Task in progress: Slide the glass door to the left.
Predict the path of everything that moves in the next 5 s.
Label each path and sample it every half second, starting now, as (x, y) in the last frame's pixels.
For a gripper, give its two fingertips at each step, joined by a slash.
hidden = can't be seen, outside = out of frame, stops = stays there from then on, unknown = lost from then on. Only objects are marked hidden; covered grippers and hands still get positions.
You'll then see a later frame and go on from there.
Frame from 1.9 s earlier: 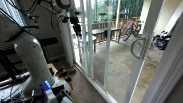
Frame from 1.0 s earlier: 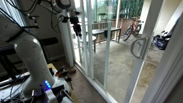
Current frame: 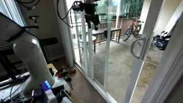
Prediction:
gripper: (96, 30)/(90, 29) (117, 23)/(107, 22) (126, 30)/(116, 29) (127, 29)/(117, 28) (131, 34)/(120, 33) (141, 37)/(128, 36) (146, 33)/(132, 32) (154, 34)/(139, 33) (155, 35)/(139, 34) (157, 37)/(141, 35) (162, 37)/(144, 37)

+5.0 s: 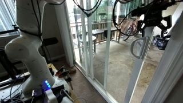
gripper: (162, 37)/(144, 37) (161, 38)/(143, 39) (156, 39)/(140, 39) (153, 38)/(138, 37) (151, 39)/(137, 37) (153, 37)/(138, 36) (153, 38)/(138, 37) (153, 38)/(138, 37) (153, 42)/(138, 40) (146, 46)/(133, 44) (141, 49)/(129, 46)

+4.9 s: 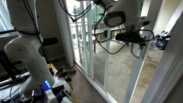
white-framed sliding glass door: (113, 44) (113, 44) (113, 44) (113, 44) (113, 44) (113, 44) (113, 44) (113, 44) (113, 44) (109, 44) (105, 44)
gripper: (141, 49)/(129, 46) (141, 50)/(128, 47) (146, 40)/(132, 39) (147, 36)/(133, 35) (149, 40)/(135, 38) (147, 39)/(133, 38) (146, 40)/(133, 39) (147, 41)/(133, 40) (147, 40)/(133, 42) (141, 39)/(129, 41) (131, 37)/(121, 39)

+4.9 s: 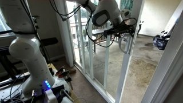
white-framed sliding glass door: (105, 44) (102, 43) (99, 43) (98, 43) (98, 43) (98, 43) (98, 43) (97, 43) (96, 42) stops
gripper: (133, 37)/(122, 39) (125, 36)/(116, 37) (121, 35)/(112, 36) (119, 35)/(111, 36) (119, 35)/(111, 36) (119, 35)/(111, 36) (118, 34)/(111, 35) (116, 34)/(109, 34) (115, 33)/(108, 34) stops

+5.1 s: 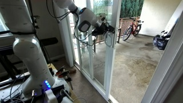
white-framed sliding glass door: (96, 42) (95, 42) (93, 42) (92, 41) (92, 41) (91, 41) (91, 41) stops
gripper: (114, 33)/(107, 34) (113, 33)/(106, 34) (111, 32)/(104, 33) (108, 32)/(102, 33) (108, 32)/(102, 33) (106, 32)/(100, 33) (105, 31)/(99, 33) stops

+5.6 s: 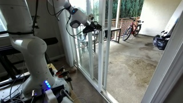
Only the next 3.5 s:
white-framed sliding glass door: (88, 40) (86, 39) (85, 39) (84, 38) stops
gripper: (101, 30)/(96, 32) (97, 30)/(92, 31) (94, 29)/(88, 30) (91, 29)/(86, 29) (91, 28)/(86, 29) (91, 28)/(86, 29) (90, 28)/(86, 28) (86, 30)/(82, 28)

